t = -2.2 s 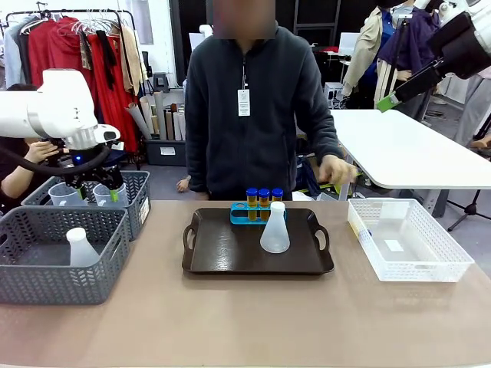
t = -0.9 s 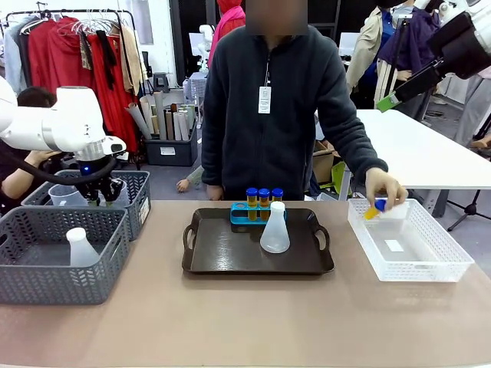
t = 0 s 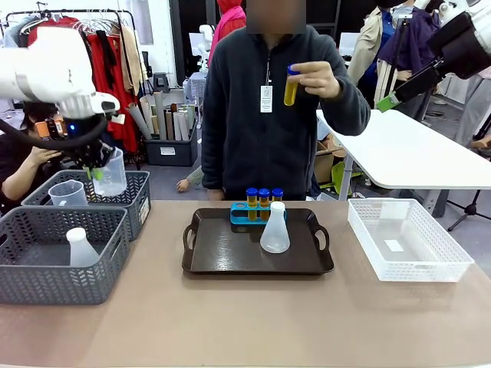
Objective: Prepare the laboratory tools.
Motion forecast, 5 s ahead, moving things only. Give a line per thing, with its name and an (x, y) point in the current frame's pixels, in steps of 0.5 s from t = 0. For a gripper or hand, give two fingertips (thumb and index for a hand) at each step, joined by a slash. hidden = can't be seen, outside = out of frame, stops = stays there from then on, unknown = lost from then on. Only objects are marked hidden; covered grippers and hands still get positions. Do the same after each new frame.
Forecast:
clear plastic measuring cup with handle: (108, 172) (111, 136) (121, 110) (123, 97) (148, 103) (174, 109) (196, 117) (203, 128) (200, 126) (198, 123) (205, 149)
blue-capped test tube with yellow liquid: (292, 85) (279, 44) (270, 9) hidden hidden hidden (257, 25) (239, 113) (239, 154) (239, 195) (240, 199)
hand on the right: (289, 78)/(292, 67) (282, 32)/(282, 21) (279, 2)/(275, 0) outside outside outside outside (237, 102)/(233, 95) (239, 144)/(235, 140) (242, 186)/(237, 184) (261, 178)/(260, 178)
robot's left gripper: (101, 180)/(97, 179) (101, 143)/(96, 141) (106, 112)/(102, 110) (105, 102)/(101, 100) (110, 103)/(105, 101) (147, 95)/(144, 92) (181, 126)/(179, 123) (186, 134)/(183, 131) (179, 127)/(176, 124) (180, 128)/(177, 126) (183, 141)/(181, 139)

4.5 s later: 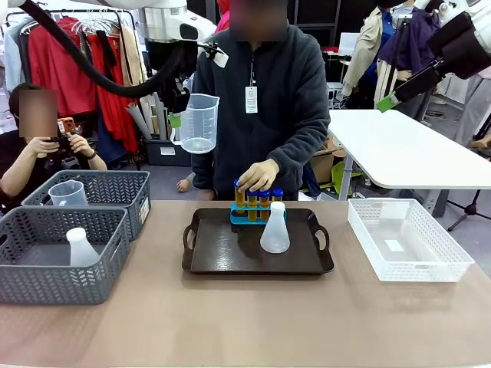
clear plastic measuring cup with handle: (198, 123) (205, 149) (212, 174) (218, 196) (222, 208) (226, 219) (227, 225) stops
hand on the right: (242, 186)/(237, 184) (261, 178)/(260, 178) (280, 169)/(282, 172) (295, 163)/(300, 167) outside outside outside outside outside outside outside
robot's left gripper: (180, 128)/(177, 126) (183, 141)/(181, 139) (193, 169)/(192, 167) (202, 201)/(201, 199) (206, 213)/(206, 210) (210, 223)/(210, 221) (211, 228)/(210, 225) (210, 231)/(209, 226) (210, 230)/(208, 216) (208, 223)/(206, 206) (208, 219)/(205, 203)

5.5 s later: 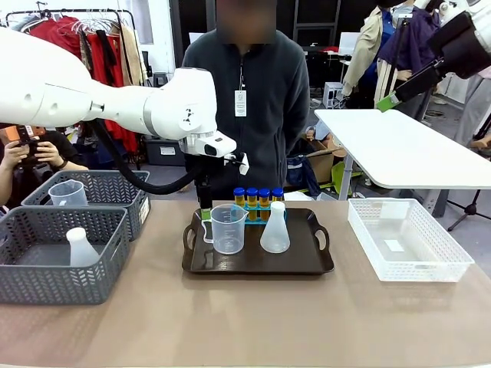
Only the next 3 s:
robot's left gripper: (209, 221)/(206, 205) (213, 211)/(210, 195) (199, 177)/(200, 160) (177, 133)/(180, 114) (161, 100)/(160, 85) (155, 104)/(153, 90) (155, 105)/(153, 91)

